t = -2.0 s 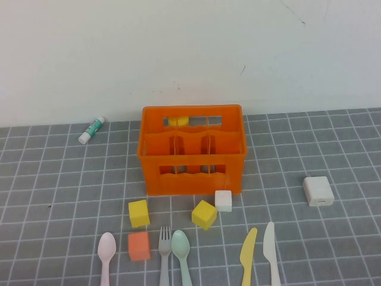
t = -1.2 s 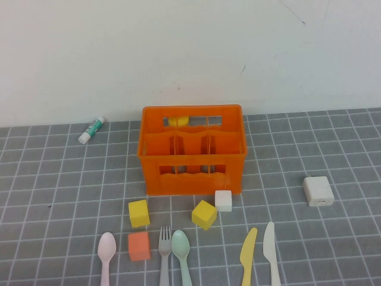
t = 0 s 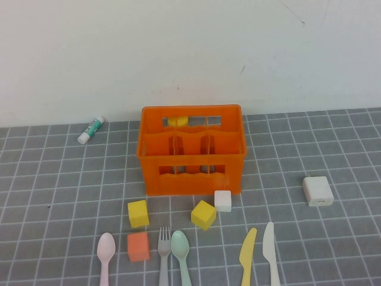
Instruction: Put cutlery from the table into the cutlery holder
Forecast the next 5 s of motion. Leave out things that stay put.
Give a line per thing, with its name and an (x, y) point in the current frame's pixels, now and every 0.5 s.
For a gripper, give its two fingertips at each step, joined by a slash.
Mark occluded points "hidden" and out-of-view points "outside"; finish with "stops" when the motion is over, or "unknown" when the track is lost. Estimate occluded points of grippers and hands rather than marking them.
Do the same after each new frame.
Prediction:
pink spoon: (105, 265) (105, 265) (105, 265) (105, 265) (105, 265) (106, 265) (98, 241) (93, 100) (143, 97) (155, 129) (160, 139)
robot's left gripper: outside outside (41, 262)/(41, 262) (87, 258)/(112, 260) (96, 274)/(118, 274) (101, 271)/(116, 271) (101, 240)/(107, 240) (96, 104)/(102, 105) (146, 97)/(151, 99) (154, 130)/(163, 132) (143, 95)/(164, 102)

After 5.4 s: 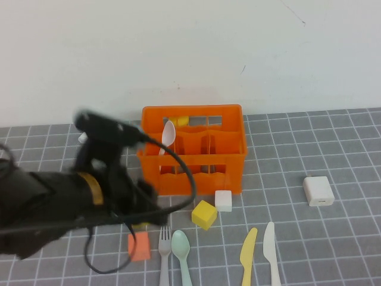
mint green spoon: (183, 262) (183, 262) (183, 262) (184, 262) (181, 224) (177, 162) (142, 105) (150, 115) (161, 136) (166, 145) (166, 145)
robot's left gripper: (139, 186)/(157, 192) (167, 261)/(185, 262) (179, 263)/(196, 262) (180, 268)/(193, 267) (193, 253)/(199, 253) (189, 170)/(195, 172) (138, 102)/(143, 103) (148, 116)/(155, 117) (126, 100)/(141, 103) (70, 142)/(71, 142) (29, 208)/(29, 208)

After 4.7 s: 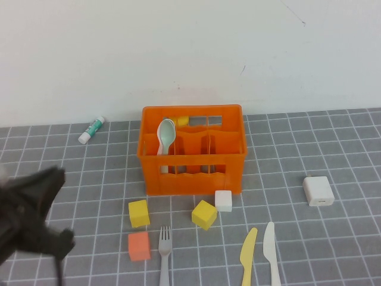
robot's left gripper: (59, 168)/(59, 168) outside outside outside stops
robot's right gripper: outside outside outside outside outside outside outside outside outside outside (379, 276)/(379, 276)

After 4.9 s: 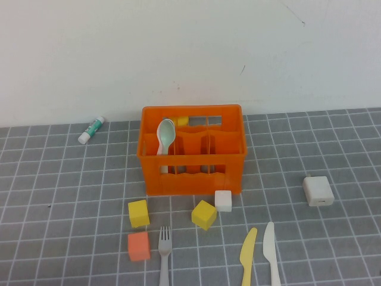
white knife: (272, 258) (272, 258) (272, 258) (272, 258) (274, 235) (276, 213) (265, 184) (246, 150) (226, 117) (232, 137) (235, 144)
robot's right gripper: outside (311, 234)/(319, 230) (282, 257)/(301, 253) (255, 269)/(281, 264) (262, 269)/(279, 266) (269, 250)/(276, 249) (259, 139)/(266, 137) (209, 80)/(215, 76) (223, 114)/(228, 111) (217, 110)/(236, 101) (261, 191)/(280, 183)

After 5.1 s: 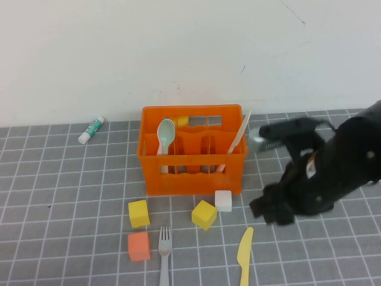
yellow knife: (245, 263) (245, 263) (245, 263) (245, 263) (239, 222) (172, 125) (204, 68) (221, 104) (232, 130) (236, 141) (236, 141)
robot's right gripper: (265, 211)/(286, 205) (229, 259)/(250, 257) (236, 267)/(257, 268) (240, 276)/(249, 276) (234, 225)/(241, 224) (173, 129)/(179, 124) (205, 76)/(211, 73) (219, 109)/(225, 107) (208, 108)/(227, 100) (223, 181)/(241, 171) (173, 246)/(192, 240)

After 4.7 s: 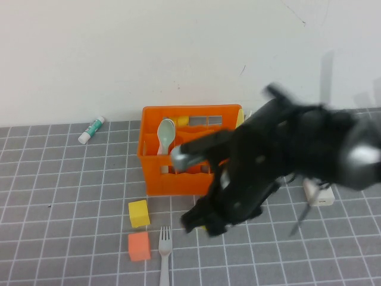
grey fork: (165, 261) (165, 261) (164, 260) (162, 260) (152, 239) (108, 152) (106, 96) (153, 88) (180, 120) (187, 154) (186, 161)
robot's right gripper: (210, 224)/(229, 215) (155, 243)/(174, 238) (158, 262)/(176, 256) (157, 263)/(172, 259) (150, 248)/(156, 245) (105, 129)/(112, 125) (72, 94)/(80, 89) (170, 75)/(177, 72) (186, 106)/(192, 103) (186, 97)/(209, 88) (255, 94)/(283, 64)

